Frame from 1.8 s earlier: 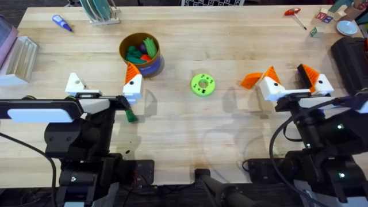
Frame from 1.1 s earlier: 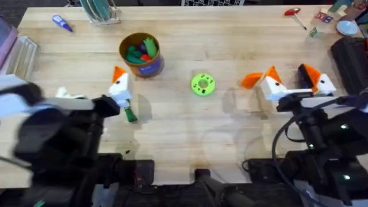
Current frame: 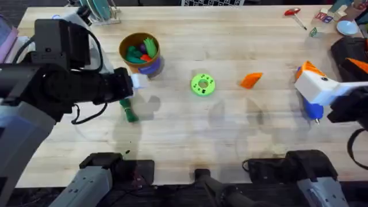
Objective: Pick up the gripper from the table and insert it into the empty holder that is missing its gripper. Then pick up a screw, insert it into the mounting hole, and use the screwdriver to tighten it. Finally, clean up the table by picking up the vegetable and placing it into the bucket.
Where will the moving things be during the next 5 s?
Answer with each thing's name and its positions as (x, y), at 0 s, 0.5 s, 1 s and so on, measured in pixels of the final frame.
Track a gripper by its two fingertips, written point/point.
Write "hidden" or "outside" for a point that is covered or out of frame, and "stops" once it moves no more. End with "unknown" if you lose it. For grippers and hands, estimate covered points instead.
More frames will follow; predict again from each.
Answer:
left gripper: (103, 62)/(145, 78) (151, 44)/(202, 62) (160, 30)/(216, 58) (166, 29)/(223, 66) (162, 72)/(209, 108) (162, 83)/(205, 116) (162, 83)/(205, 116) (160, 82)/(204, 114) stops
right gripper: (308, 61)/(347, 58) (308, 61)/(347, 58) (308, 61)/(347, 58) (308, 61)/(347, 58) (308, 61)/(347, 58) (308, 61)/(347, 58) (308, 61)/(347, 58) (303, 61)/(341, 57) (283, 64)/(313, 60) (252, 77)/(272, 71) (244, 87)/(262, 78)

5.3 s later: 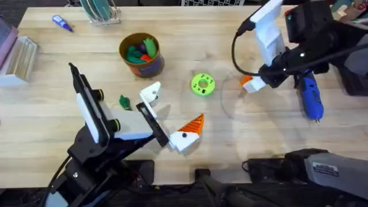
orange gripper finger: (251, 81) (251, 80) (250, 80) (254, 75) (254, 52) (228, 64) (198, 85) (179, 94) (170, 95) (167, 95) (164, 93)
right gripper: (243, 89)/(260, 78) (242, 86)/(255, 78) (246, 82)/(251, 79) (251, 77)/(255, 74) (255, 54)/(259, 50) (232, 64)/(235, 64) (204, 82)/(207, 87) (186, 87)/(191, 94) (177, 88)/(182, 96) (173, 87)/(178, 94) (169, 85)/(174, 92)

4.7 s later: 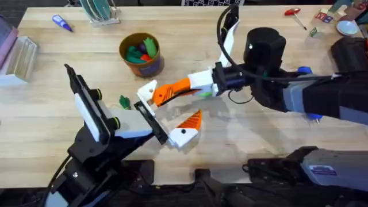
orange gripper finger: (166, 94) (163, 91) (160, 90) (156, 88) (153, 87) (156, 88) (160, 90) (165, 92) (168, 94) stops
left gripper: (156, 80)/(201, 109) (155, 80)/(200, 108) (152, 79)/(199, 106) (149, 79)/(196, 102) (146, 78)/(193, 99) (149, 79)/(196, 102) (154, 80)/(200, 107) (170, 85)/(203, 114) (182, 89)/(205, 117) stops
right gripper: (172, 87)/(177, 93) (167, 84)/(172, 91) (161, 83)/(166, 89) (155, 81)/(161, 88) (151, 79)/(156, 87) (153, 80)/(159, 88) (157, 82)/(162, 89) (158, 84)/(164, 91) (164, 75)/(170, 84) (181, 48)/(186, 58) (193, 65)/(198, 69)

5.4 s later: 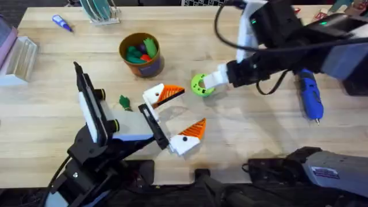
green ring-shaped screw holder: (203, 85) (203, 85) (203, 84) (206, 84) (212, 83) stops
right gripper: (201, 85)/(208, 82) (199, 91)/(206, 88) (201, 92)/(206, 89) (204, 92)/(207, 89) (209, 87)/(212, 85) (205, 72)/(208, 70) (184, 66)/(187, 63) (160, 86)/(163, 84) (155, 94)/(158, 92) stops

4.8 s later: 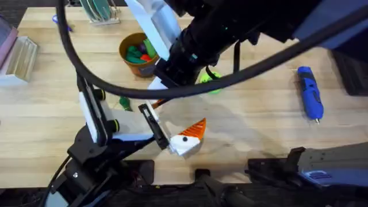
orange gripper finger: (168, 94) (168, 94) (168, 94) (168, 94) (168, 94) (170, 97) (174, 102) (178, 106) stops
small black screw: hidden hidden hidden hidden (157, 94) (159, 97) (162, 102) (166, 107) stops
left gripper: (185, 90)/(206, 118) (185, 90)/(206, 118) (185, 90)/(206, 117) (185, 90)/(206, 118) (185, 90)/(206, 118) (186, 92)/(204, 115) (190, 96)/(200, 109) (193, 100)/(196, 104) stops
right gripper: (155, 95)/(158, 93) (156, 95)/(159, 93) (155, 95)/(160, 92) (151, 98)/(162, 89) (177, 87)/(195, 71) (200, 86)/(220, 67) (210, 97)/(227, 78) (219, 108)/(233, 89) (241, 103)/(261, 89) (266, 93)/(293, 86) (292, 84)/(326, 83)

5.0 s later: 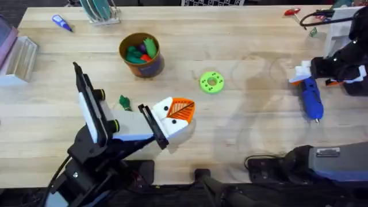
blue electric screwdriver: (311, 94) (310, 94) (310, 94) (311, 86) (313, 73) (298, 60) (273, 47) (246, 40) (219, 42) (192, 44) (175, 45)
right gripper: (292, 84)/(326, 83) (292, 85)/(321, 83) (292, 85)/(316, 83) (296, 76)/(317, 74) (303, 60)/(322, 59) (293, 43)/(312, 40) (272, 25)/(292, 19) (247, 17)/(267, 8) (215, 25)/(235, 13) (182, 33)/(202, 18) (163, 37)/(182, 21)

